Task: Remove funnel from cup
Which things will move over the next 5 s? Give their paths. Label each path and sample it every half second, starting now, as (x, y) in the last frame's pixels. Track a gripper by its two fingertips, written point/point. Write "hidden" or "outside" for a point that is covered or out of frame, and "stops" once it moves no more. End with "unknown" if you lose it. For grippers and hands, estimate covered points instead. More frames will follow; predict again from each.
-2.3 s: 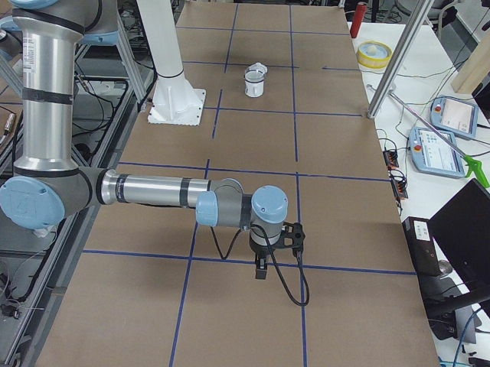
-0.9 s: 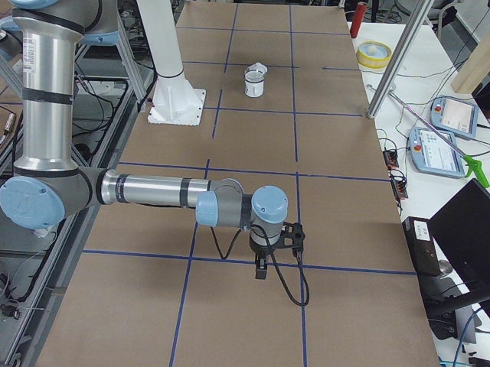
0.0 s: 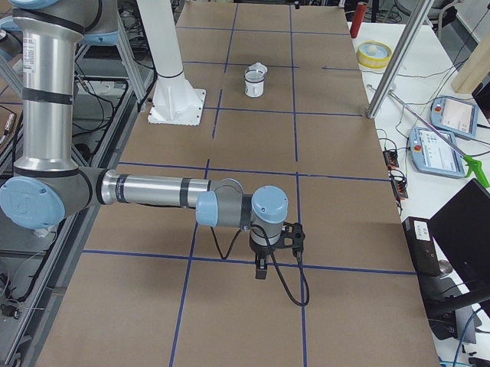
clear glass funnel: (254, 77) (254, 77) (254, 77) (254, 77) (254, 77) (254, 76) (253, 74) (268, 70) (286, 66) (304, 61) (310, 65)
robot's left gripper: (300, 10)/(295, 13) (281, 42)/(280, 45) (264, 64)/(267, 68) (255, 74)/(258, 82) (251, 78)/(254, 87) (251, 82)/(252, 86) (253, 80)/(253, 81) (268, 61)/(269, 61) (288, 46)/(288, 46) (309, 53)/(309, 53) (320, 69)/(320, 68)

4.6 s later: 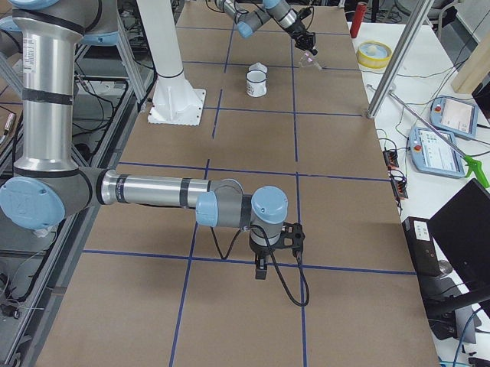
clear glass funnel: (309, 60) (311, 66) (314, 71) (316, 77) stops
robot's left gripper: (313, 57)/(313, 56) (320, 71)/(320, 71) (320, 75)/(321, 75) (318, 71)/(326, 66) (305, 60)/(313, 60) (294, 46)/(297, 48) (286, 46)/(289, 50) (271, 52)/(273, 61) (261, 59)/(261, 67) (257, 61)/(257, 70) (256, 64)/(256, 71)

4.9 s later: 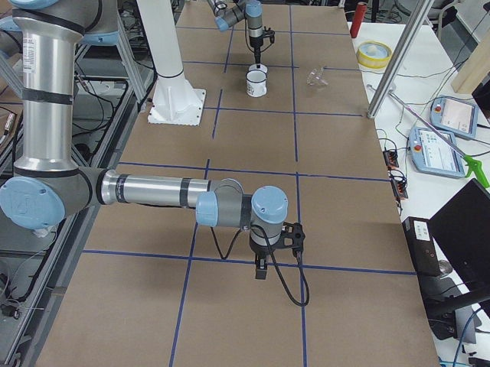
white lid with knob: (258, 69) (258, 69) (259, 65) (259, 59) (256, 51) (256, 59) (257, 69) (256, 71) stops
robot's left gripper: (256, 63)/(256, 71) (257, 65)/(257, 71) (257, 67)/(257, 70) (258, 57)/(258, 60) (256, 48)/(256, 51) (256, 57)/(257, 60) (257, 66)/(258, 69) (255, 69)/(256, 72) stops

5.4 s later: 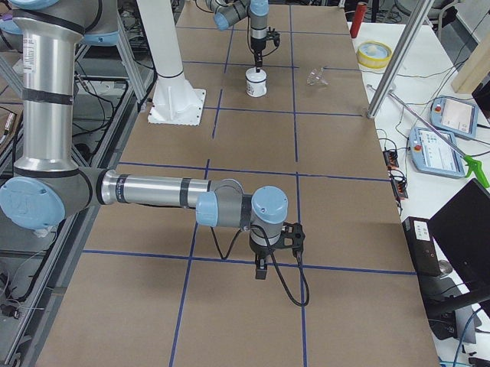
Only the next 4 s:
robot's left gripper: (255, 71)/(256, 75) (255, 71)/(256, 76) (261, 59)/(261, 68) (277, 29)/(274, 37) outside/(279, 7) outside outside stops

